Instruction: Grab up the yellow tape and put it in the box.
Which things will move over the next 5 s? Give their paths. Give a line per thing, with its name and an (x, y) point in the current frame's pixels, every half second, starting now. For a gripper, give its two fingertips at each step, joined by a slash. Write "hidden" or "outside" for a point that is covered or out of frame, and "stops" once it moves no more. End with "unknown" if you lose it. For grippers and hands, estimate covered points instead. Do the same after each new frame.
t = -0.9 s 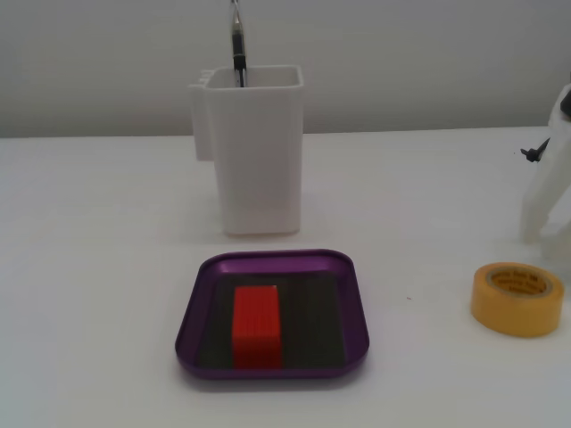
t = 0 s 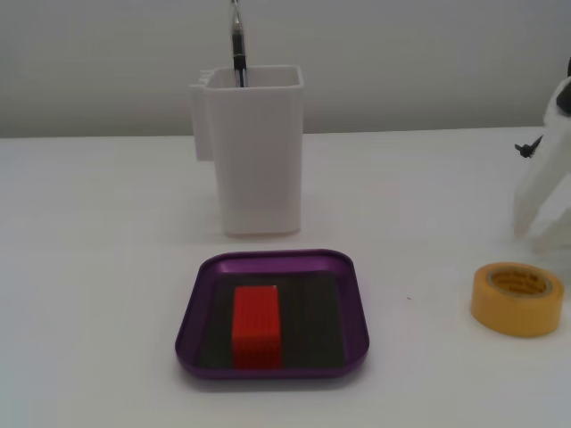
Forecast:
yellow tape roll: (517, 299) (517, 299) (517, 299) (515, 301) (505, 306) (502, 282) (500, 259) (356, 230) (274, 227) (283, 247) (281, 276)
white robot gripper: (518, 236)/(534, 249) (484, 177)/(501, 193) (471, 226)/(552, 230) (511, 268)/(569, 276) (503, 275)/(569, 296) (510, 266)/(556, 280) (517, 256)/(544, 265) (372, 227)/(398, 245) (289, 223)/(316, 243) (296, 243)/(324, 261) (289, 252)/(345, 260)

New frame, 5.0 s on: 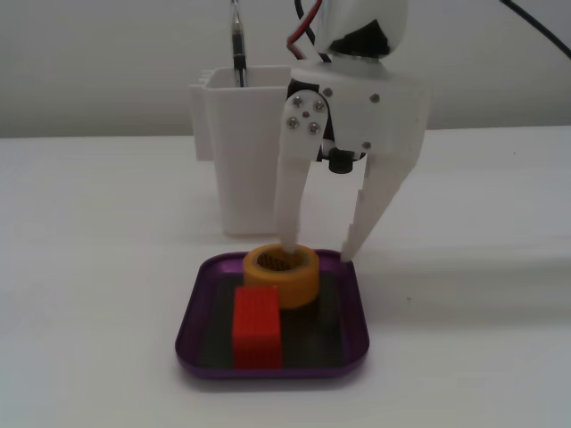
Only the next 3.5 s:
white robot gripper: (289, 252)/(345, 260) outside outside (464, 161)/(507, 198) (469, 201)/(509, 233) (494, 217)/(509, 233) (499, 220)/(509, 233) (499, 220)/(509, 233)

